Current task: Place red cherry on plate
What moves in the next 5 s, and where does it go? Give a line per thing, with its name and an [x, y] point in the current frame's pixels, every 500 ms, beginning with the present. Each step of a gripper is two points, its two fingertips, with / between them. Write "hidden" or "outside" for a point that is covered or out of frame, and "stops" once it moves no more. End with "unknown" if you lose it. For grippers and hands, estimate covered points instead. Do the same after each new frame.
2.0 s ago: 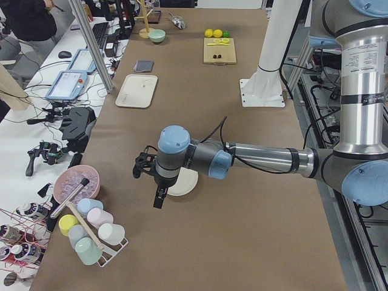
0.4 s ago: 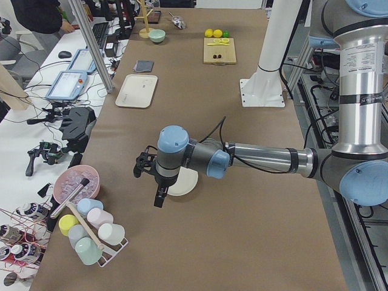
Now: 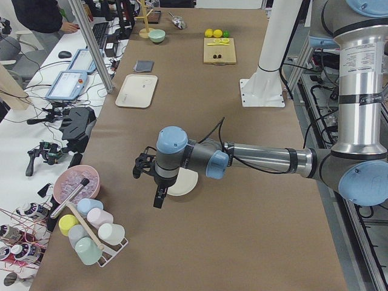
robot's left gripper: [159, 206]/[165, 186] [158, 206]/[165, 186] [159, 207]/[166, 187] [159, 207]/[166, 187] [159, 207]/[165, 187] [158, 204]/[165, 184] [154, 185]/[162, 168] [157, 194]/[163, 177] [161, 200]/[167, 183] [165, 202]/[170, 185] [168, 198]/[171, 188]

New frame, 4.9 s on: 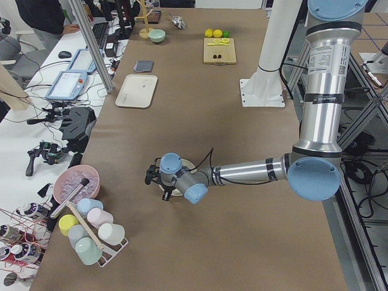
round cream plate: [178, 178] [178, 176] [172, 169] [174, 146] [178, 116] [182, 87] [184, 86] stops
robot's left gripper: [168, 199]/[172, 187] [169, 194]/[170, 192] [165, 185]/[166, 184] [155, 155]/[155, 154] [167, 114]/[167, 113] [185, 97]/[185, 97] [189, 98]/[189, 98] [190, 100]/[189, 94] [182, 101]/[182, 88] [172, 105]/[174, 93] [172, 107]/[174, 94]
robot's right gripper: [194, 4]/[194, 0] [194, 4]/outside [193, 4]/outside [193, 3]/outside [194, 3]/outside [194, 3]/outside [191, 3]/outside [189, 14]/[191, 11] [200, 35]/[201, 32] [213, 50]/[214, 46] [217, 55]/[217, 50]

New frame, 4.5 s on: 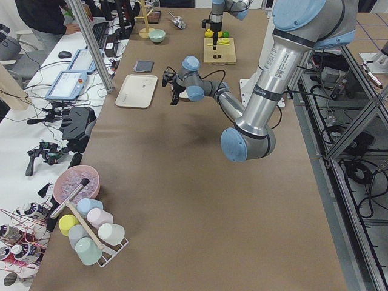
pair of dark red cherries: [217, 56] [217, 56] [217, 56] [217, 56] [215, 56] [210, 58] [200, 68] [190, 79] [191, 85] [192, 90] [192, 90]
robot's left gripper: [172, 105]/[174, 93] [172, 107]/[174, 94] [172, 107]/[174, 95] [172, 108]/[174, 95] [172, 107]/[174, 95] [167, 107]/[169, 95] [158, 121]/[160, 108] [154, 138]/[157, 125] [153, 142]/[156, 128] [153, 143]/[156, 129] [150, 153]/[155, 139]
robot's right gripper: [213, 50]/[214, 46] [217, 55]/[217, 50] [215, 56]/[214, 51] [214, 57]/[213, 54] [212, 55]/[212, 55] [208, 54]/[208, 54] [195, 65]/[195, 65] [184, 79]/[184, 79] [186, 86]/[186, 86] [187, 88]/[187, 85] [188, 70]/[189, 62]

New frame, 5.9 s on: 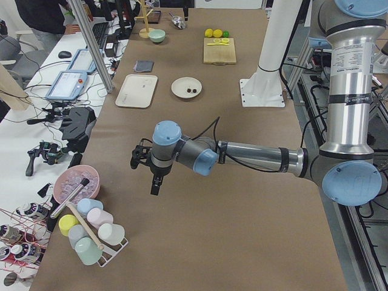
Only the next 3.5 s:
robot's left gripper: [155, 193]/[160, 174] [163, 202]/[167, 182] [166, 213]/[168, 191] [165, 212]/[166, 190] [169, 208]/[169, 185] stops
robot's right gripper: [186, 22]/[185, 15] [191, 5]/outside [194, 0]/outside [192, 3]/outside stops

